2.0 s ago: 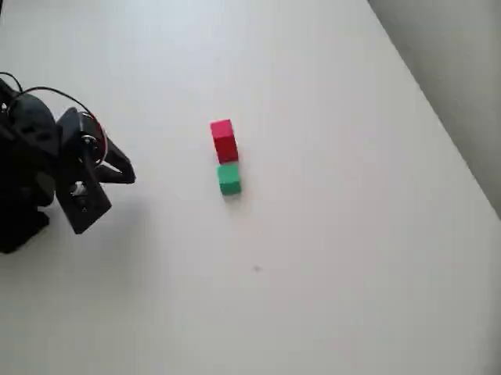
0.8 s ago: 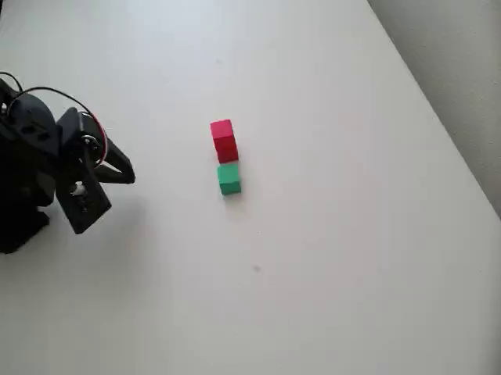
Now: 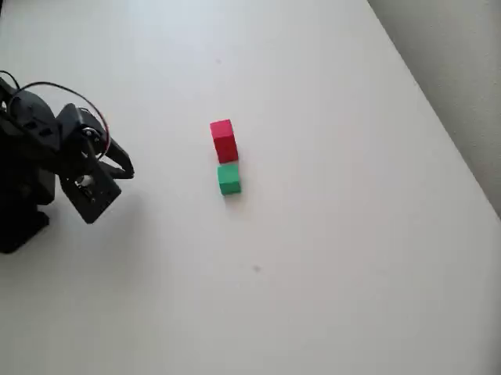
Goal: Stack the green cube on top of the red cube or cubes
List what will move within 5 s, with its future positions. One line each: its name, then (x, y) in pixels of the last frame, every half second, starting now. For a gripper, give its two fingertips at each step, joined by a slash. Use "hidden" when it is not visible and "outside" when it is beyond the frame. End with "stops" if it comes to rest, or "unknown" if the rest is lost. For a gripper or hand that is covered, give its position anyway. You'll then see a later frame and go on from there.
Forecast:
green cube: (229, 179) (229, 179) (229, 179) (229, 179) (229, 179) (229, 179) (228, 180) (225, 176) (221, 156) (216, 121) (216, 107)
black robot gripper: (133, 173)/(132, 177) (139, 172)/(137, 176) (163, 165)/(150, 171) (199, 152)/(170, 163) (231, 157)/(197, 170) (247, 167)/(211, 178) (246, 180)/(215, 186) (238, 180)/(214, 184) (233, 160)/(209, 165) (228, 124)/(204, 131) (228, 108)/(204, 116)

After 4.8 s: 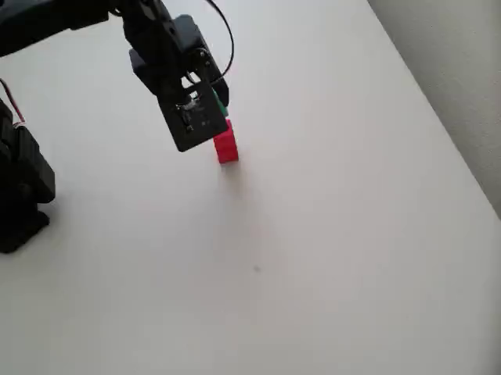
green cube: (214, 103) (217, 113) (219, 117) stops
black robot gripper: (226, 105)/(203, 113) (230, 113)/(205, 120) (231, 117)/(207, 124) (237, 117)/(207, 127) (237, 105)/(201, 118) (221, 76)/(186, 96) (195, 49)/(164, 76) (164, 34)/(137, 66) (135, 81)/(124, 95) (120, 110)/(119, 114) (126, 138)/(125, 141)

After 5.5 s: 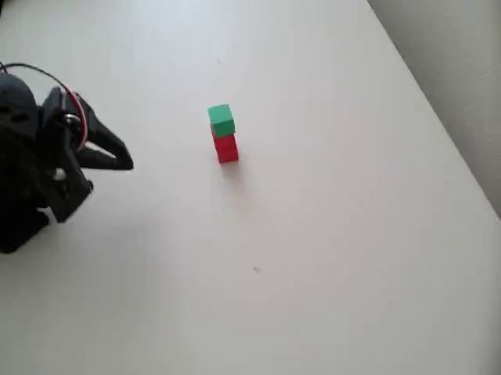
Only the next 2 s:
black robot gripper: (132, 165)/(131, 169) (134, 178)/(132, 182) (134, 185)/(133, 189) stops

